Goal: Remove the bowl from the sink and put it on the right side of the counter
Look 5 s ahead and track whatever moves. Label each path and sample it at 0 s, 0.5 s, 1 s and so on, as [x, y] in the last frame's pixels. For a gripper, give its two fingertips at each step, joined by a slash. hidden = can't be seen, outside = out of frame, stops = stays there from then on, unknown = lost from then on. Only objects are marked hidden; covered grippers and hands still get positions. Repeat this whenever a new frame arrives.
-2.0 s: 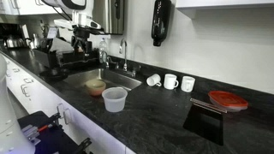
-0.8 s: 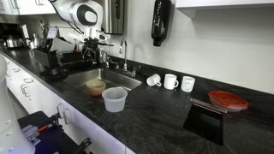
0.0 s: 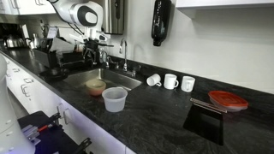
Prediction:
gripper: [94, 68]/[86, 63] [91, 73]/[88, 68] [90, 79]/[89, 75] [90, 80]/[89, 75] [88, 85]/[89, 80] [88, 87]/[90, 82] [89, 88]/[91, 82] [89, 88]/[91, 82] [89, 88]/[92, 83] [89, 89]/[91, 85] [89, 91]/[91, 87]

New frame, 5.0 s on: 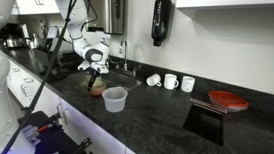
beige bowl: [95, 86] [96, 86] [92, 85] [93, 84] [93, 81] [95, 77] [106, 75] [111, 76] [117, 77] [123, 79] [137, 83]
gripper: [89, 91]/[91, 87] [90, 89]/[90, 88] [90, 89]/[90, 88] [91, 88]/[91, 88] [92, 84]/[92, 84] [94, 80]/[94, 79] [103, 78]/[103, 78] [106, 79]/[106, 79] [106, 80]/[106, 79] [116, 82]/[116, 81] [127, 85]/[128, 85]

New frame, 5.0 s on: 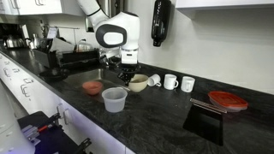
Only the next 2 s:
beige bowl: [137, 83] [142, 89] stops
gripper: [127, 85]/[128, 85] [131, 91]/[132, 91] [129, 92]/[136, 89] [126, 88]/[139, 83] [115, 75]/[126, 70]

